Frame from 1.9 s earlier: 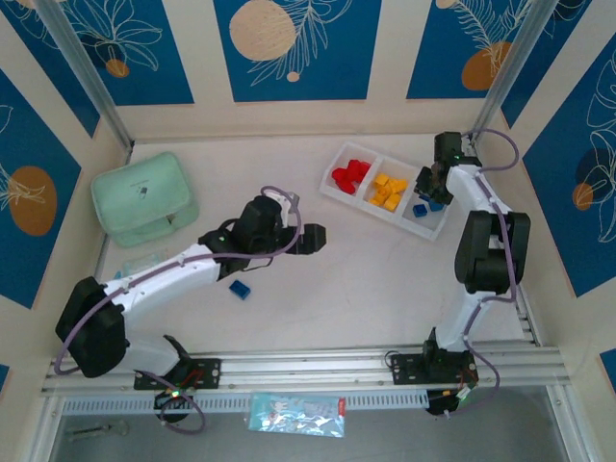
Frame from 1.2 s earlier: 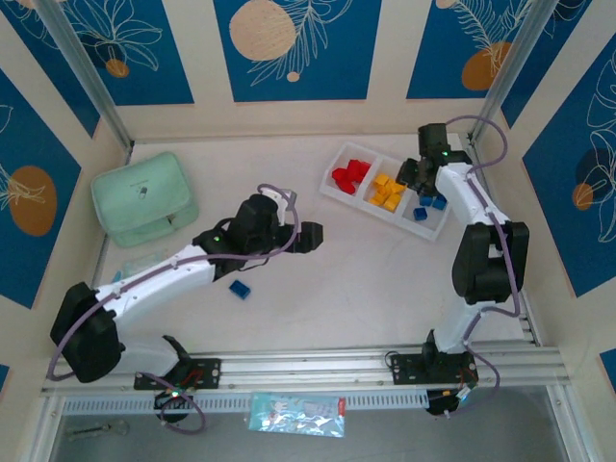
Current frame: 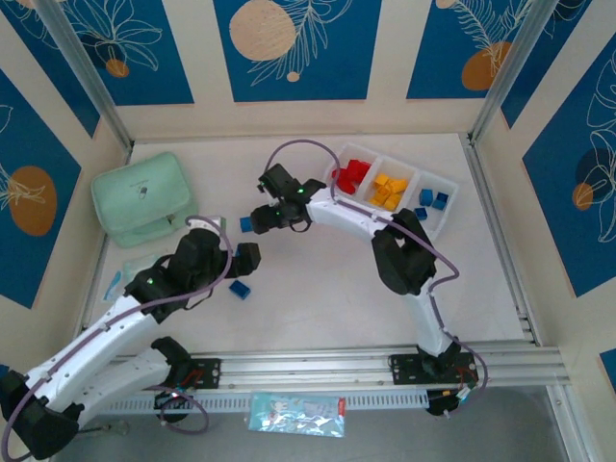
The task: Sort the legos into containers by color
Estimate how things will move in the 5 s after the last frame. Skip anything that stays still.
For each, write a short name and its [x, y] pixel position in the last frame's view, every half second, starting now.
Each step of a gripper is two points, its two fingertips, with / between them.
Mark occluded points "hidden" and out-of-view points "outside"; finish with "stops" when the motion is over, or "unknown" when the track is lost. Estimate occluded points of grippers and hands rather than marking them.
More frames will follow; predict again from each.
blue lego brick: [247, 224] [247, 224] hidden hidden hidden hidden hidden [423, 193] hidden hidden hidden
robot's left gripper: [219, 252]/[253, 248] [211, 253]/[246, 248] [209, 252]/[243, 247] [209, 252]/[243, 246] [214, 253]/[248, 247] [250, 246]/[281, 244] [291, 240]/[321, 242] [298, 236]/[327, 238] [292, 232]/[322, 235] [258, 241]/[290, 242] [222, 250]/[255, 247]
robot's right gripper: [261, 225]/[283, 217] [238, 226]/[262, 217] [247, 227]/[267, 219] [253, 223]/[265, 218] [266, 222]/[277, 216] [341, 207]/[354, 206] [416, 202]/[428, 207] [422, 191]/[438, 199] [388, 190]/[410, 197] [324, 218]/[349, 216] [265, 240]/[291, 232]

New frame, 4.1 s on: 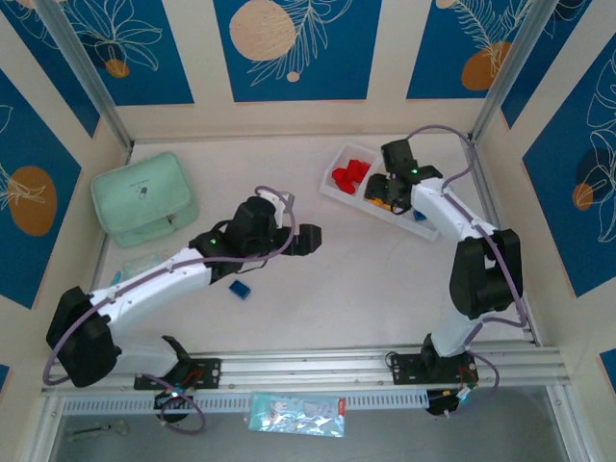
blue lego brick: hidden hidden hidden [242, 251] hidden hidden hidden hidden [423, 218] [428, 222] hidden
robot's left gripper: [289, 231]/[319, 234] [250, 243]/[282, 243] [217, 254]/[251, 249] [202, 261]/[237, 254] [201, 262]/[236, 255] [203, 261]/[238, 254] [223, 257]/[256, 252] [257, 251]/[287, 249] [281, 241]/[311, 240] [282, 239]/[312, 240] [259, 239]/[291, 239]
robot's right gripper: [376, 193]/[399, 198] [312, 224]/[338, 221] [258, 242]/[283, 234] [235, 251]/[261, 243] [246, 252]/[264, 245] [254, 248]/[264, 245] [292, 224]/[303, 222] [369, 204]/[380, 206] [420, 200]/[431, 205] [409, 195]/[428, 203] [351, 204]/[376, 206]

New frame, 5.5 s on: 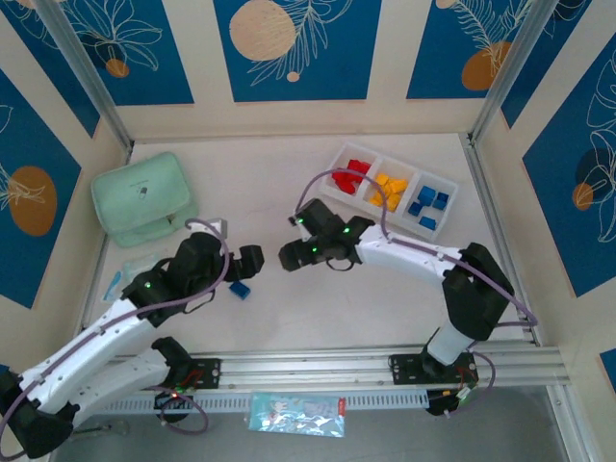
blue lego brick: [425, 197] [425, 197] [425, 197] [425, 197] [425, 197] [425, 197] hidden hidden hidden [422, 195] [412, 192]
blue lego brick: [427, 194] [427, 194] [427, 194] [427, 194] [427, 194] [427, 194] hidden hidden hidden [423, 191] [413, 188]
blue lego brick: [428, 222] [428, 222] [428, 222] [428, 222] [428, 222] hidden [428, 222] [428, 222] [427, 222] [423, 220] [411, 216]
blue lego brick: [240, 289] [240, 289] [240, 289] hidden hidden hidden hidden hidden [428, 210] [426, 208] [415, 205]
blue lego brick: [415, 209] [415, 209] [415, 209] [415, 209] [415, 209] hidden hidden hidden [415, 208] [413, 206] [402, 203]
white three-compartment tray: [389, 191] [389, 191] [389, 191] [389, 191] [389, 191] [389, 191] [389, 191] [389, 191] [388, 190] [386, 188] [376, 182]
robot's left gripper: [224, 255]/[257, 251] [195, 270]/[229, 261] [182, 275]/[217, 263] [181, 274]/[215, 262] [187, 269]/[222, 259] [232, 251]/[265, 249] [273, 243]/[303, 245] [280, 238]/[309, 242] [230, 215]/[264, 214] [165, 238]/[200, 234] [182, 223]/[216, 225]
robot's right gripper: [289, 259]/[312, 249] [251, 298]/[271, 282] [236, 301]/[254, 284] [244, 291]/[253, 282] [259, 267]/[267, 262] [330, 221]/[340, 220] [401, 204]/[411, 207] [421, 201]/[435, 207] [414, 193]/[447, 205] [407, 228]/[439, 235] [390, 219]/[420, 218]

